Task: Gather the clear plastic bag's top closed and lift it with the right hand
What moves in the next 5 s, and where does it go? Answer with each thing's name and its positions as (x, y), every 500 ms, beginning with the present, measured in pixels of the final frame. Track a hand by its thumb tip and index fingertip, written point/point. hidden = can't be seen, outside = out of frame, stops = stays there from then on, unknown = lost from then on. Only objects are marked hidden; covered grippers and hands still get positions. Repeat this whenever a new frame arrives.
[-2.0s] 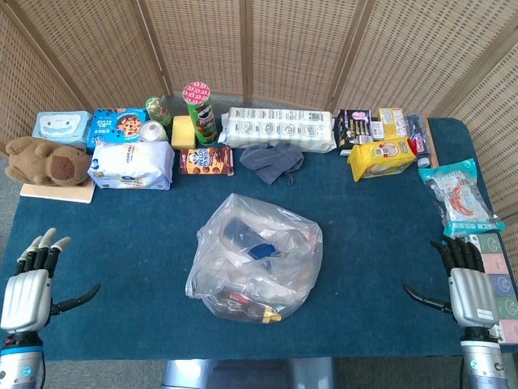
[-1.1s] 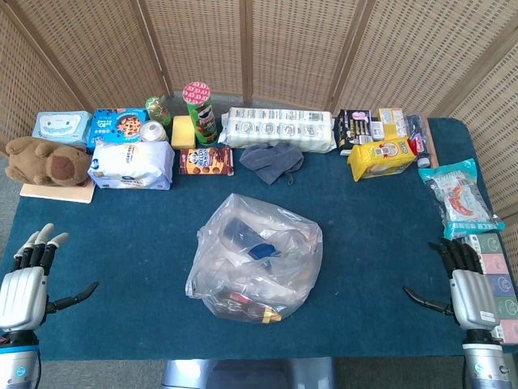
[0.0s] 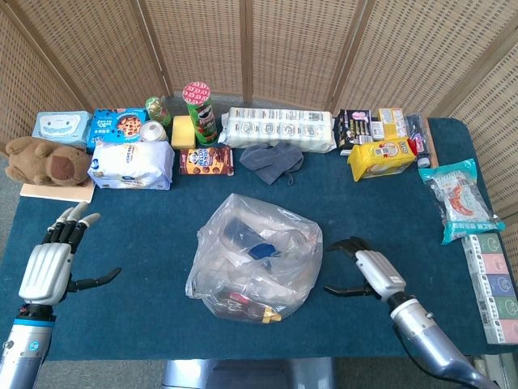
left robot hand: (121, 269)/(99, 216) (128, 266)/(108, 214) (128, 265)/(109, 215) (128, 267)/(110, 219) (128, 267)/(110, 219) (129, 267)/(111, 219) (130, 267)/(111, 220) (136, 266)/(121, 215) (157, 267)/(160, 213) (197, 264)/(207, 216) (219, 250)/(241, 226)
right robot hand: (325, 288)/(327, 250) (297, 281)/(295, 249) (286, 262)/(280, 245) (283, 253)/(258, 253) (281, 248)/(252, 256) (310, 220)/(263, 255) (333, 205)/(286, 258) (341, 203)/(299, 260) (338, 204)/(299, 260) (338, 203)/(299, 259) (342, 205)/(303, 261)

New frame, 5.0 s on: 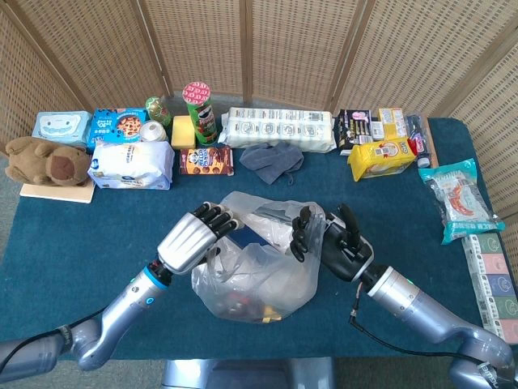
left robot hand: (219, 250)/(241, 226) (233, 226)/(245, 214) (238, 211)/(249, 197) (238, 204)/(255, 185) (245, 201)/(266, 177) (258, 200)/(283, 175) (273, 200)/(301, 175) (286, 199)/(318, 173) (295, 199)/(329, 173) (300, 199)/(334, 175) (302, 198)/(337, 174)
right robot hand: (342, 205)/(303, 261) (340, 206)/(296, 255) (331, 213)/(278, 242) (317, 220)/(270, 236) (311, 222)/(265, 234) (309, 219)/(262, 230) (308, 216)/(263, 227) (308, 215)/(265, 227) (308, 215)/(265, 226) (305, 213)/(257, 229) (304, 212)/(249, 238)

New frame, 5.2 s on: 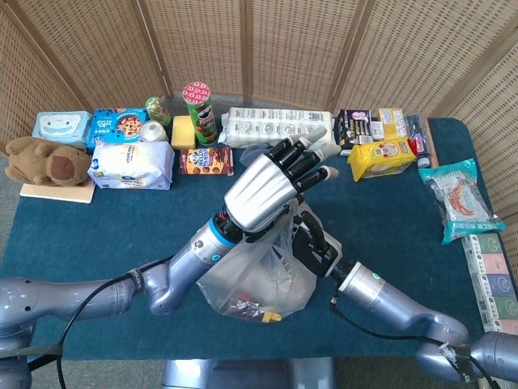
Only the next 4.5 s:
clear plastic bag with groceries: (260, 259) (261, 259) (260, 258) (259, 257) (260, 255) (261, 253) (265, 250) (276, 239) (302, 219) (300, 216)
left robot hand: (302, 197)/(338, 173) (300, 195)/(335, 170) (298, 196)/(331, 168) (286, 201)/(321, 167) (261, 211)/(299, 172) (219, 230)/(251, 192) (162, 252)/(181, 212) (113, 268)/(118, 222) (85, 287)/(81, 236) (67, 294)/(60, 241)
right robot hand: (304, 212)/(247, 241) (305, 212)/(252, 250) (305, 210)/(263, 260) (315, 203)/(280, 259) (328, 193)/(295, 252) (335, 187)/(301, 247) (343, 177)/(306, 238) (357, 163)/(314, 224) (366, 147)/(317, 211) (369, 135)/(315, 204)

